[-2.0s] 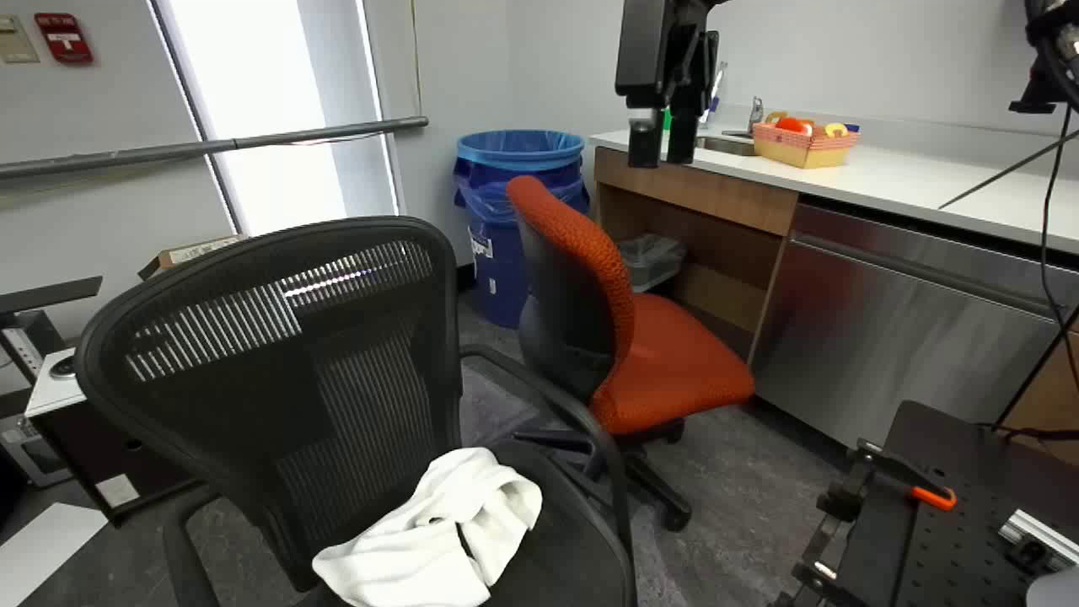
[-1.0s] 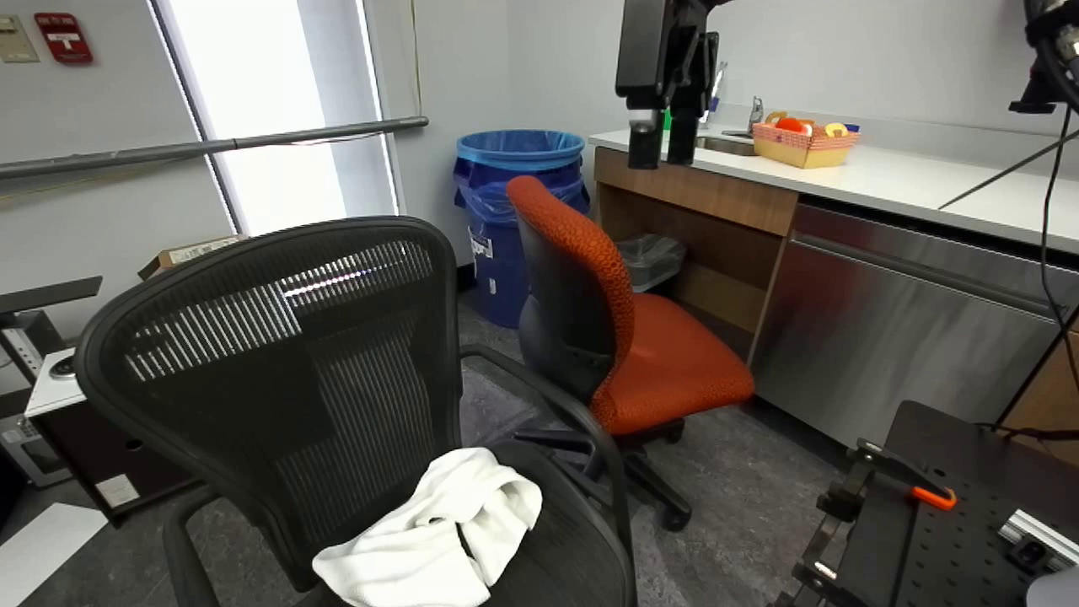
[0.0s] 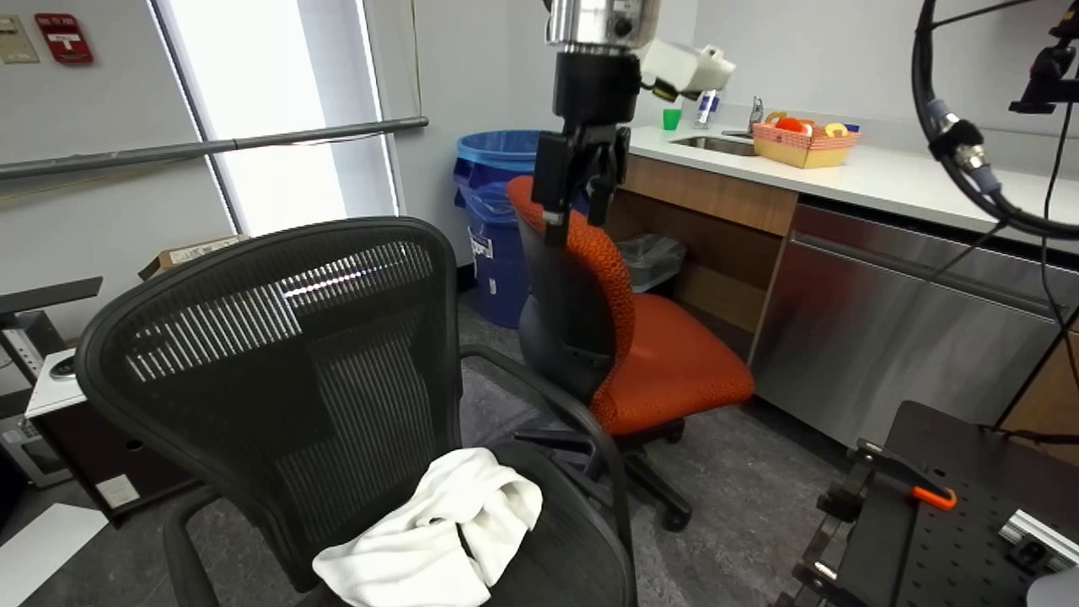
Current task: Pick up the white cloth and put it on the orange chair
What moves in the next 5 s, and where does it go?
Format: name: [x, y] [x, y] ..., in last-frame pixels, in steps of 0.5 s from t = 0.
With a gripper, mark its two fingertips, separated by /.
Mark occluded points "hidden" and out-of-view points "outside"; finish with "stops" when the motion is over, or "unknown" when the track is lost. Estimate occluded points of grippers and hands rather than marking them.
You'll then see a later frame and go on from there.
gripper: [596, 223]/[558, 243] [571, 277]/[537, 307] [568, 274]/[533, 304] [566, 323]/[533, 356] [568, 402]/[535, 435] [553, 425]/[518, 455] [542, 447]/[507, 482] [542, 475]/[509, 515] [542, 475]/[509, 515] [529, 464]/[497, 502] [514, 469]/[482, 506]

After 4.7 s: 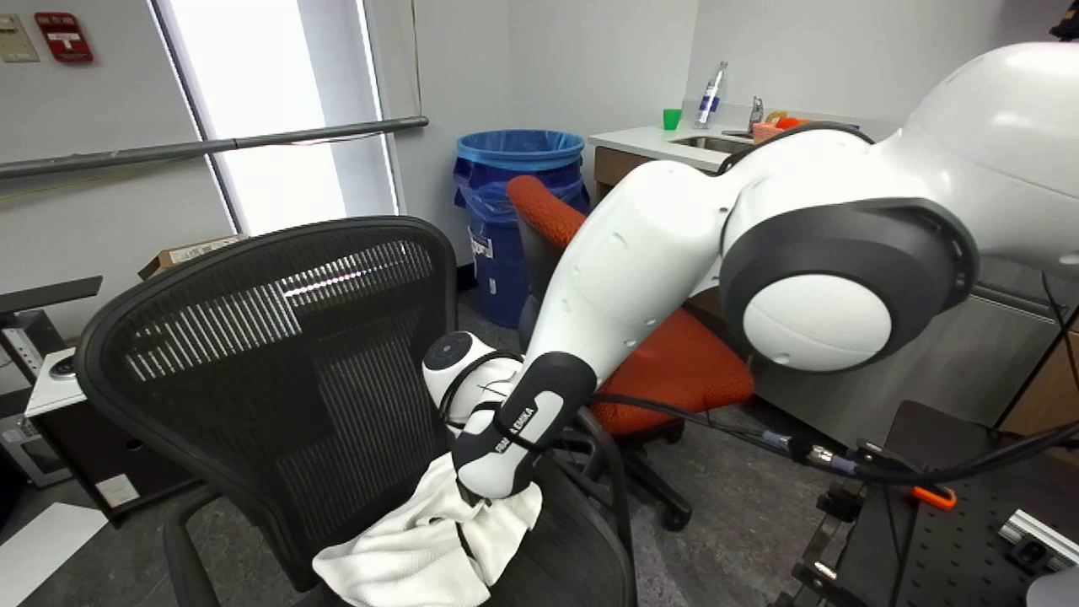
white cloth: [435, 536] [430, 538] [425, 540] [416, 529] [415, 506] [426, 464] [432, 437] [435, 420] [438, 404] [446, 342] [478, 267]
gripper: [522, 460]/[490, 498] [512, 476]/[483, 509] [492, 474]/[484, 482] [471, 434]/[471, 434] [440, 376]/[440, 376] [432, 299]/[432, 299] [438, 230]/[438, 230] [435, 222]/[435, 222] [433, 222]/[433, 222] [451, 158]/[451, 158] [508, 80]/[508, 80]

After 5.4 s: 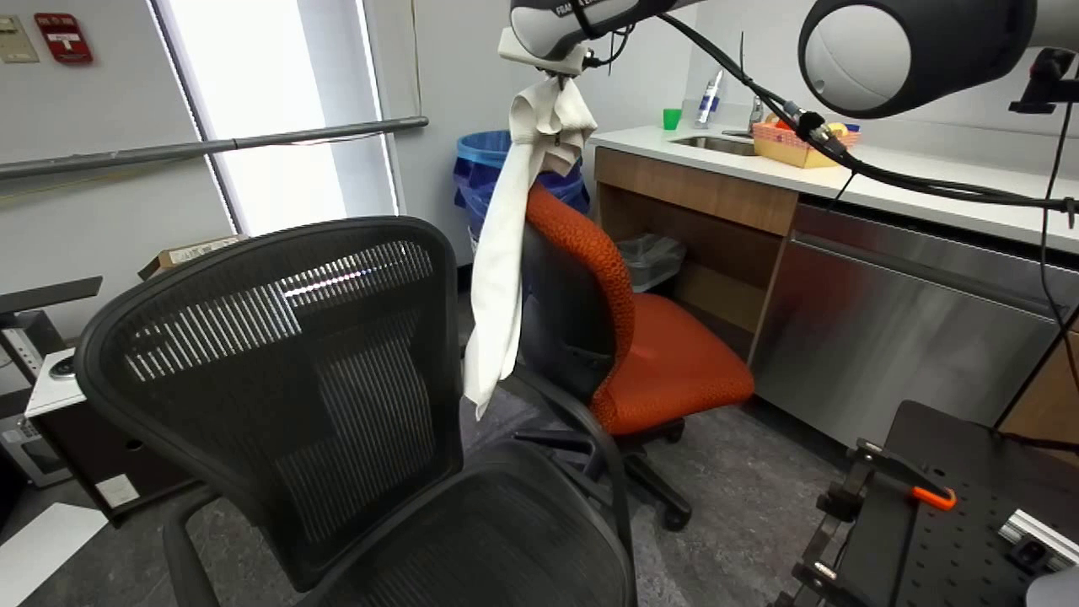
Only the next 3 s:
white cloth: [511, 233] [522, 250] [533, 266] [533, 266] [525, 274] [529, 269] [538, 259]
gripper: [559, 81]/[559, 81] [623, 176]/[623, 176] [630, 225]/[630, 225] [630, 226]/[626, 225] [617, 214]/[587, 212] [600, 198]/[559, 197] [557, 152]/[512, 154]

